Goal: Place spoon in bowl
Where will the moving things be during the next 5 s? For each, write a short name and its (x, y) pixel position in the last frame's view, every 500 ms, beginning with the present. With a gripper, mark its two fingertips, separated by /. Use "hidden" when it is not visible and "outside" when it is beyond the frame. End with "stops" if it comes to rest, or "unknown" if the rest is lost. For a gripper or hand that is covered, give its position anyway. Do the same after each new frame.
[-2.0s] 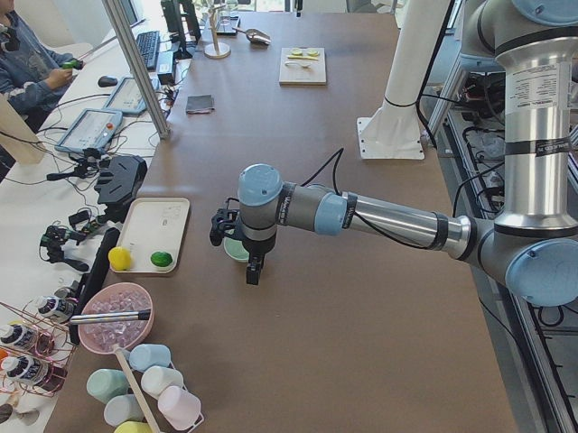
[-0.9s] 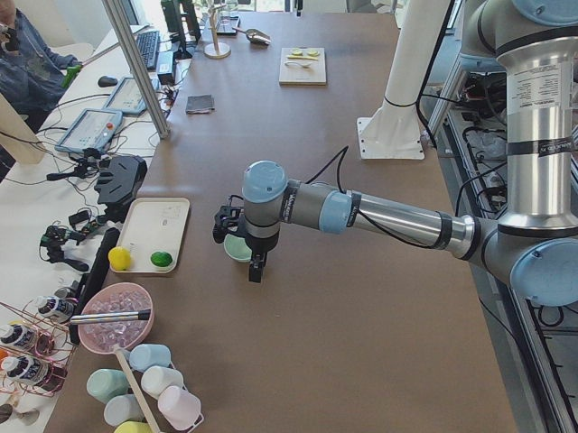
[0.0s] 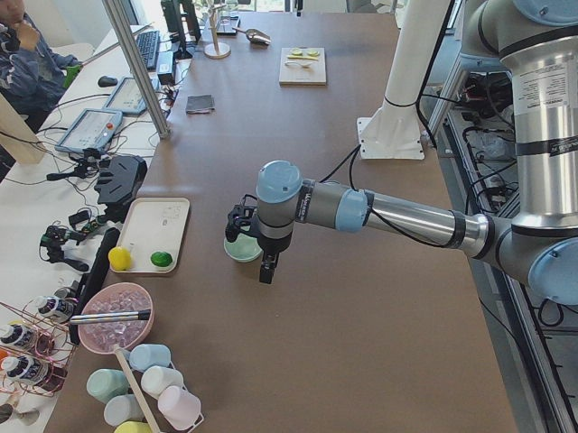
light green bowl: (243, 245) (243, 245) (243, 245) (243, 245) (243, 245) (243, 245) (243, 245) (243, 245) (242, 245) (244, 237) (251, 201)
robot's left gripper: (268, 281)/(276, 251) (273, 288)/(281, 257) (264, 294)/(272, 265) (250, 282)/(255, 255) (242, 269)/(247, 244) (238, 277)/(243, 252) (238, 276)/(243, 253) (239, 272)/(243, 254) (240, 265)/(241, 260) (242, 253)/(242, 252) (248, 212)/(248, 212)

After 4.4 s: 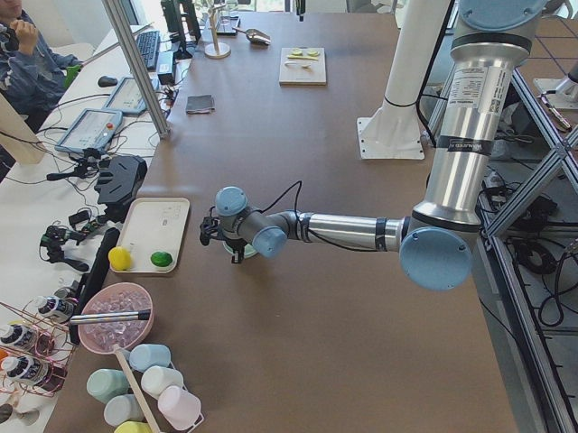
light green bowl: (242, 244) (250, 208) (257, 172) (265, 136) (273, 127) (279, 123) (278, 124) (278, 126) (277, 126) (277, 126) hidden
white spoon: (299, 64) (299, 64) (299, 64) (299, 64) (299, 64) (299, 64) (299, 64) (298, 65) (297, 63) (293, 68) (287, 80)
robot's left gripper: (241, 257)/(241, 256) (247, 223)/(247, 222) (256, 172)/(256, 171) (268, 145)/(268, 144) (279, 136)/(279, 135) (282, 135)/(282, 135) (281, 136)/(281, 135) (281, 136)/(280, 131) (281, 136)/(280, 123) (276, 137)/(276, 122) (268, 162)/(271, 144)
robot's right gripper: (301, 23)/(298, 18) (296, 24)/(295, 19) (292, 38)/(292, 32) (295, 54)/(295, 46) (296, 59)/(297, 50) (294, 63)/(295, 55) (289, 67)/(292, 60) (291, 67)/(293, 61) (292, 66)/(293, 64) (290, 67)/(290, 65) (280, 78)/(281, 76)

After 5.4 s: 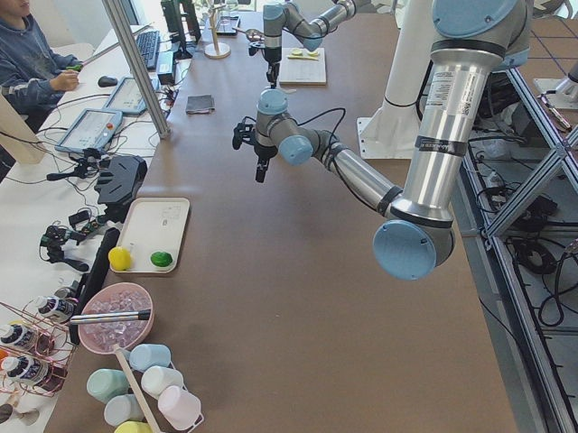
white spoon: (283, 89) (268, 99) hidden hidden hidden hidden hidden (271, 124) stops
robot's left gripper: (260, 181)/(265, 161) (256, 191)/(262, 171) (255, 193)/(261, 173) (250, 193)/(256, 173) (252, 192)/(258, 172) (244, 200)/(251, 180) (228, 242)/(240, 219) (254, 292)/(265, 264) (265, 302)/(273, 272) stops
robot's right gripper: (273, 90)/(274, 89) (260, 102)/(261, 101) (256, 110)/(258, 109) (257, 115)/(259, 113) (256, 117)/(261, 112) (256, 97)/(263, 88) (270, 59)/(271, 50) (283, 29)/(281, 20) (290, 20)/(288, 12) stops

